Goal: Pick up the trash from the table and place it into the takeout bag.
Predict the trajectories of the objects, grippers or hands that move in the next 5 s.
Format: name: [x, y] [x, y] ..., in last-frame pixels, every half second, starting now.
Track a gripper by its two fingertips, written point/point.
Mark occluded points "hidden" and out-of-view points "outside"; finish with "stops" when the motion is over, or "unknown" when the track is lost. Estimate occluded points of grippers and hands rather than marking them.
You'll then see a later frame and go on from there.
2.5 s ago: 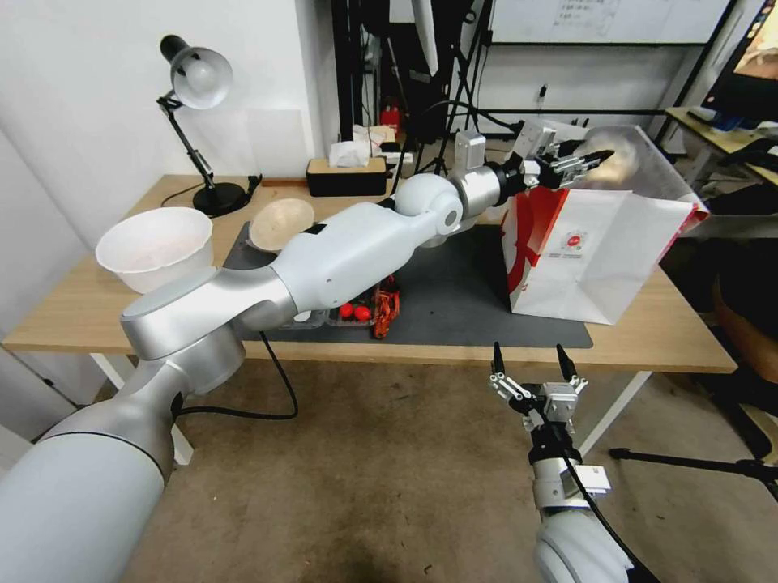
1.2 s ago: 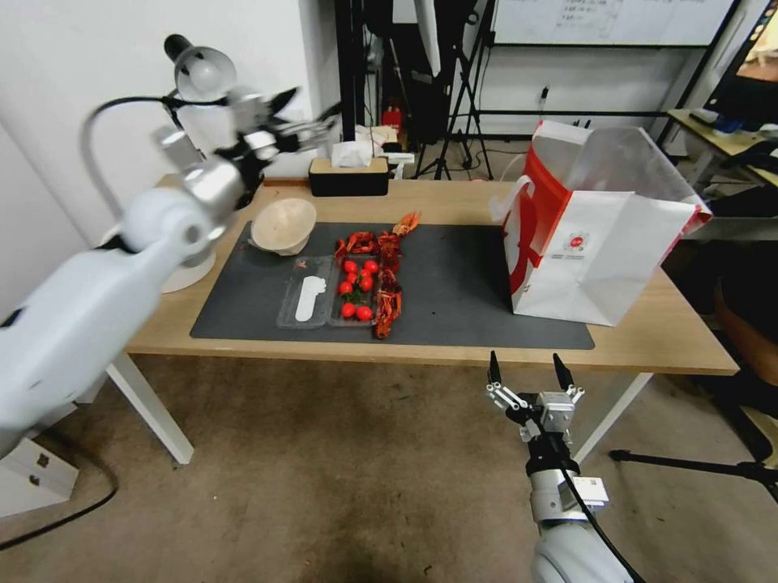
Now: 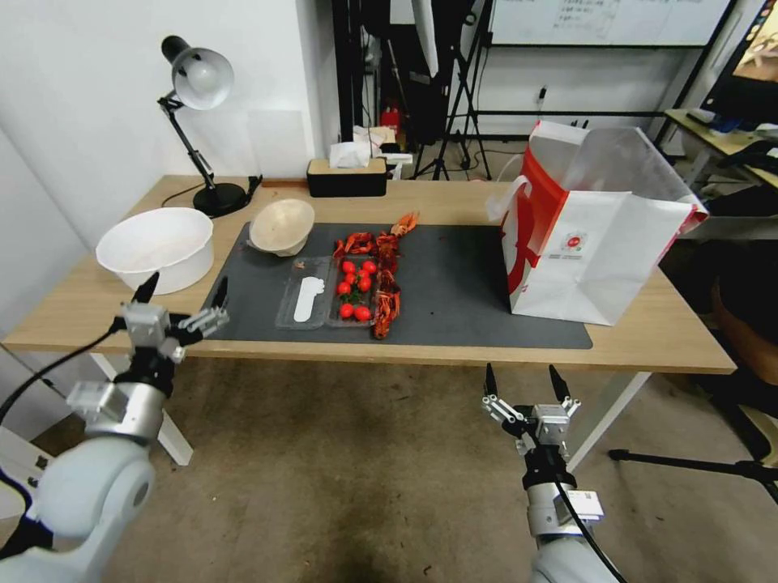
beige paper bowl: [282, 227] [282, 227] [282, 227] [282, 227] [282, 227] [282, 227] [282, 227] [282, 227] [282, 227] [281, 225] [304, 199]
robot's left gripper: [172, 273]/[238, 278] [169, 317]/[235, 318] [178, 349]/[240, 347] [201, 315]/[261, 321] [236, 261]/[285, 284] [249, 234]/[292, 261] [261, 236]/[301, 263] [261, 224]/[299, 252] [268, 222]/[295, 245] [287, 236]/[293, 243] [300, 220]/[300, 221]

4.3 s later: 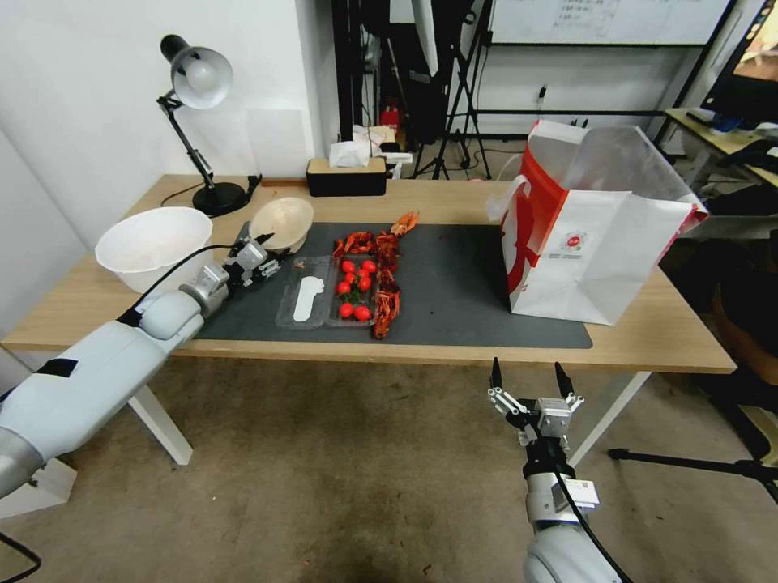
beige paper bowl: [281, 226] [281, 223] [338, 162] [480, 107] [586, 97] [624, 121] hidden hidden hidden hidden hidden
robot's left gripper: [282, 232]/[295, 245] [293, 231]/[293, 231] [307, 208]/[307, 209] [392, 130]/[393, 130] [583, 90]/[583, 90] [633, 120]/[633, 120] [612, 121]/[633, 130] [537, 81]/[591, 98] [388, 121]/[435, 135] [298, 176]/[344, 190] [243, 224]/[295, 239]

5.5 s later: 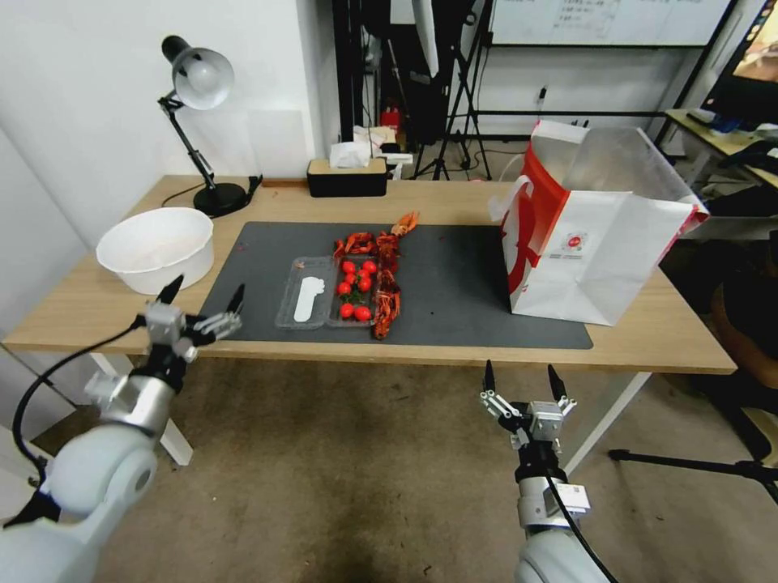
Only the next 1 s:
robot's left gripper: [196, 274]/[254, 284] [179, 321]/[240, 325] [180, 343]/[241, 347]

